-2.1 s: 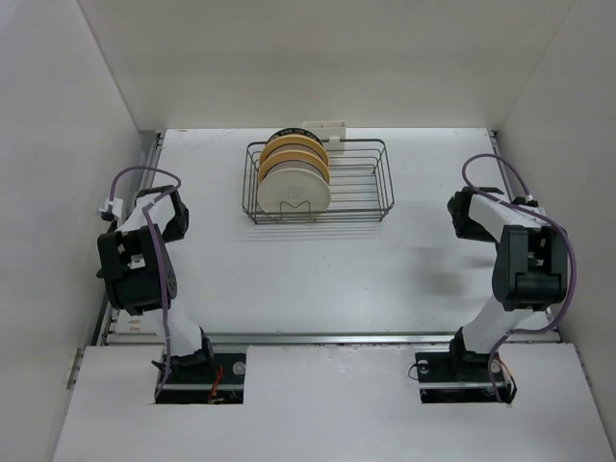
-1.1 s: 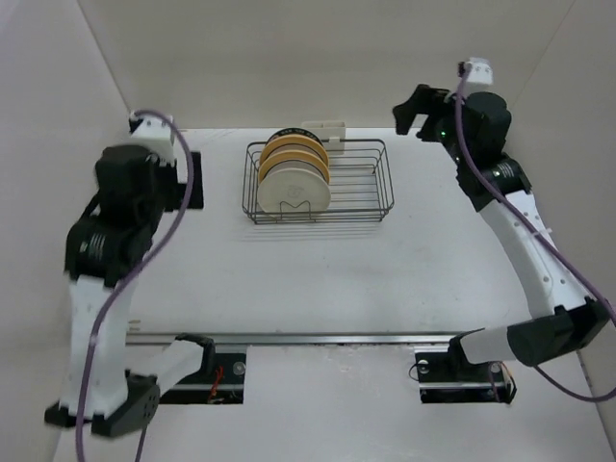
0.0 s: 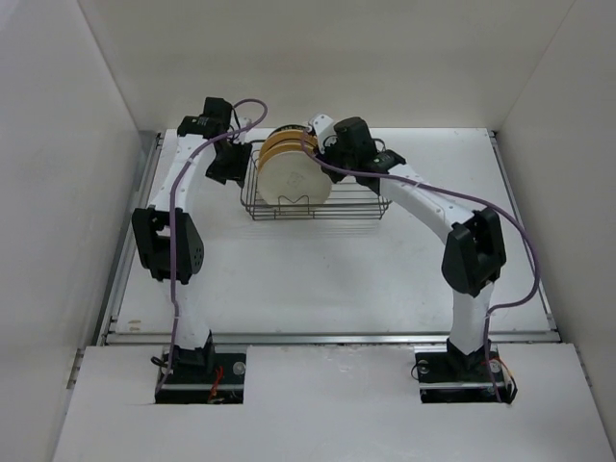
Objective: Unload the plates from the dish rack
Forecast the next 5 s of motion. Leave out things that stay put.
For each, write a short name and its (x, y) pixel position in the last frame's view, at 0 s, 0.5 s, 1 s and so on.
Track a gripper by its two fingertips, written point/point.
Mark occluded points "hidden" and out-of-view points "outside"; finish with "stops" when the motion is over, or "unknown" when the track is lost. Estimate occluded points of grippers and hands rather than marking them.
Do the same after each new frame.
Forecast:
cream plate: (295, 180) (294, 147) (309, 226) (313, 279) (312, 284) stops
white plate with thin dark rim: (293, 180) (294, 188) (294, 188) (294, 188) (294, 187) (297, 185) (297, 185) (295, 178) (287, 167) (250, 190) (220, 246)
robot's left gripper: (227, 182)/(243, 185) (231, 186)/(247, 188) (248, 159)/(259, 166) (290, 162)/(298, 171) (293, 159)/(300, 168) (289, 160)/(292, 163) (287, 162)/(290, 166) (283, 164)/(285, 166) (272, 155)/(275, 158) (221, 154)/(224, 156) (189, 246)/(192, 247)
robot's right gripper: (323, 168)/(323, 168) (332, 134)/(332, 134) (349, 255)/(349, 255) (342, 272)/(355, 269) (342, 236)/(359, 231) (347, 212)/(367, 209) (358, 190)/(383, 189) (388, 178)/(410, 183) (389, 189)/(391, 190) (388, 193)/(389, 193) (380, 177)/(407, 179)

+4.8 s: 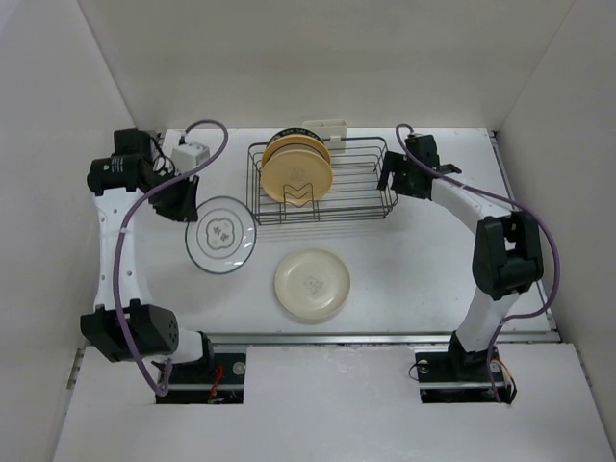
white plate with thin dark rim: (220, 235) (220, 264) (214, 261) stops
yellow plate: (296, 176) (296, 176) (292, 167) (290, 151) (291, 182) (310, 258) (308, 278) stops
robot's left gripper: (195, 216)/(197, 218) (195, 253)/(197, 253) (187, 240)/(195, 241) (185, 237)/(195, 239) (193, 180)/(205, 185) (279, 145)/(287, 159) (285, 145)/(294, 163) (288, 147)/(297, 164) (290, 149)/(292, 152) (291, 148)/(296, 160) (291, 153)/(292, 156)
robot's right gripper: (380, 186)/(406, 192) (331, 155)/(353, 144) (316, 166)/(320, 163) (322, 155)/(322, 154) (316, 155)/(317, 155) (347, 266)/(349, 266) (332, 271)/(349, 264) (332, 239)/(352, 230) (352, 207)/(375, 202) (363, 196)/(386, 194) (361, 199)/(383, 196)

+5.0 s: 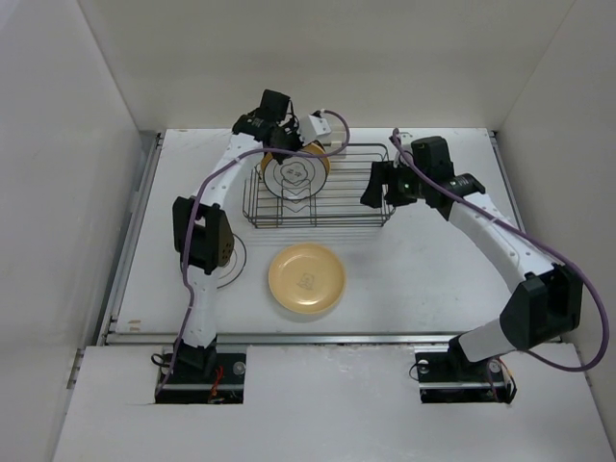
white plate with thin dark rim: (295, 173) (295, 172) (278, 154) (238, 152) (197, 206) (210, 249) (217, 254) (221, 257) stops
yellow plate: (295, 165) (295, 165) (295, 165) (295, 165) (295, 165) (294, 165) (293, 165) (295, 164) (303, 147) (303, 159) (303, 164)
robot's left gripper: (291, 153)/(292, 156) (287, 153)/(289, 156) (274, 133)/(276, 136) (227, 130)/(230, 132) (175, 197)/(178, 197) (190, 232)/(192, 232) (187, 248)/(196, 248) (187, 246)/(198, 246) (215, 185)/(229, 190) (222, 179)/(237, 184) (252, 192)/(264, 195)
robot's right gripper: (361, 200)/(383, 197) (358, 200)/(379, 196) (358, 199)/(379, 196) (355, 199)/(376, 196) (339, 175)/(359, 173) (309, 162)/(327, 157) (322, 156)/(322, 156) (324, 161)/(324, 161) (337, 145)/(337, 145) (336, 153)/(336, 153) (334, 154)/(334, 154)

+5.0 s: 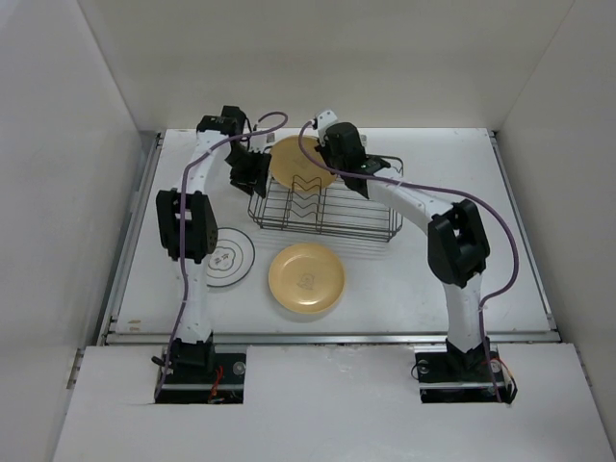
yellow plate: (303, 164) (307, 160) (306, 157) (316, 140) (337, 114) (311, 212) (306, 274) stops
white plate with green lettered rim: hidden hidden hidden hidden (307, 160) (306, 159) (302, 157) (301, 158) (301, 158) (302, 156) (300, 136)
wire dish rack: (326, 193) (325, 188) (327, 182) (324, 186) (324, 189) (324, 189) (325, 184) (324, 184) (324, 184) (325, 183) (330, 176)
robot's left gripper: (254, 194)/(264, 196) (260, 198)/(263, 197) (261, 196)/(263, 196) (257, 192)/(260, 192) (257, 195)/(259, 195) (258, 196)/(260, 196) (258, 198)/(261, 197) (252, 197)/(258, 197) (243, 151)/(265, 165) (282, 124)/(302, 144) (289, 134)/(292, 137)
robot's right gripper: (334, 154)/(334, 154) (341, 148)/(341, 148) (340, 141)/(341, 141) (362, 139)/(363, 139) (383, 107)/(384, 107) (341, 208)/(341, 207) (334, 268)/(340, 266) (339, 253)/(357, 247) (366, 149)/(395, 150) (382, 168)/(407, 173) (394, 175)/(394, 175)

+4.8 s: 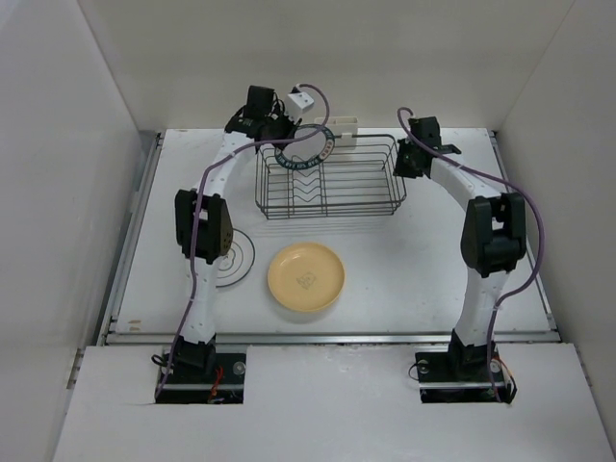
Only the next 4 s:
white plate with green lettered rim: (304, 147) (292, 116) (252, 158) (218, 229) (223, 253) (224, 255) stops
robot's left gripper: (291, 137)/(294, 140) (279, 115)/(281, 116) (210, 122)/(213, 122) (205, 229)/(207, 229) (198, 240)/(209, 243) (195, 241)/(213, 249) (149, 200)/(189, 206) (103, 239)/(149, 229) (106, 247)/(152, 234)
robot's right gripper: (394, 175)/(394, 175) (395, 175)/(395, 175) (395, 178)/(395, 178) (395, 182)/(395, 182) (390, 179)/(407, 181) (392, 168)/(413, 170) (410, 161)/(440, 166) (506, 182)/(540, 204) (515, 211)/(549, 234)

